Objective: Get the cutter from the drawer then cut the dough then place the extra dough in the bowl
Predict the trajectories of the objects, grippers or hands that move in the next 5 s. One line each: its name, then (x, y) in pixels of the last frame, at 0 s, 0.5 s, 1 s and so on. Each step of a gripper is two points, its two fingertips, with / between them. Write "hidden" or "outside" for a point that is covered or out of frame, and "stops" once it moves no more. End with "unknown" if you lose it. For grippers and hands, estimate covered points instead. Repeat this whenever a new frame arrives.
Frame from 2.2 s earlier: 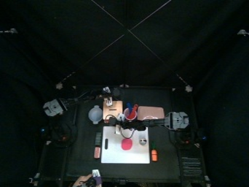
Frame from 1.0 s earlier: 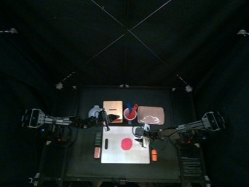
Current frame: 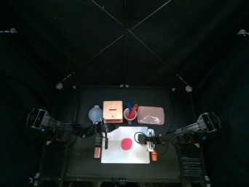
small metal cutter: (143, 141) (136, 142) (129, 142) (127, 143) stops
robot's left gripper: (117, 127)/(117, 129) (115, 127)/(115, 129) (113, 126)/(113, 128) (112, 126)/(112, 128) (112, 126)/(112, 128) (116, 133)/(116, 138) (124, 141)/(123, 148) (123, 140)/(123, 147) (123, 135)/(123, 143) (123, 134)/(123, 141) (123, 141)/(123, 148)
robot's right gripper: (141, 143)/(141, 140) (129, 145)/(129, 141) (126, 143)/(126, 140) (126, 145)/(126, 141) (125, 147)/(126, 138) (134, 151)/(133, 142) (134, 149)/(134, 141) (135, 142)/(136, 133) (133, 145)/(132, 136) (132, 143)/(132, 134) (130, 150)/(131, 141)

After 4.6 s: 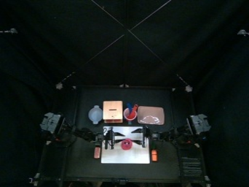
robot's left gripper: (123, 134)/(123, 142) (124, 141)/(123, 148) (123, 141)/(123, 148) (123, 141)/(123, 147) (123, 142)/(122, 148) (123, 143)/(122, 148) (122, 145)/(122, 148) stops
robot's right gripper: (131, 145)/(132, 137) (130, 150)/(130, 141) (129, 148)/(129, 141) (129, 147)/(129, 143) (129, 145)/(129, 142) (130, 146)/(130, 143) stops

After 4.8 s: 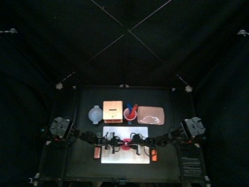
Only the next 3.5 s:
robot's right gripper: (132, 147)/(132, 143) (132, 147)/(132, 143) (132, 147)/(133, 143) (133, 147)/(133, 143) (133, 147)/(133, 144) (132, 150)/(133, 142) (130, 151)/(130, 143) (128, 151)/(127, 143)

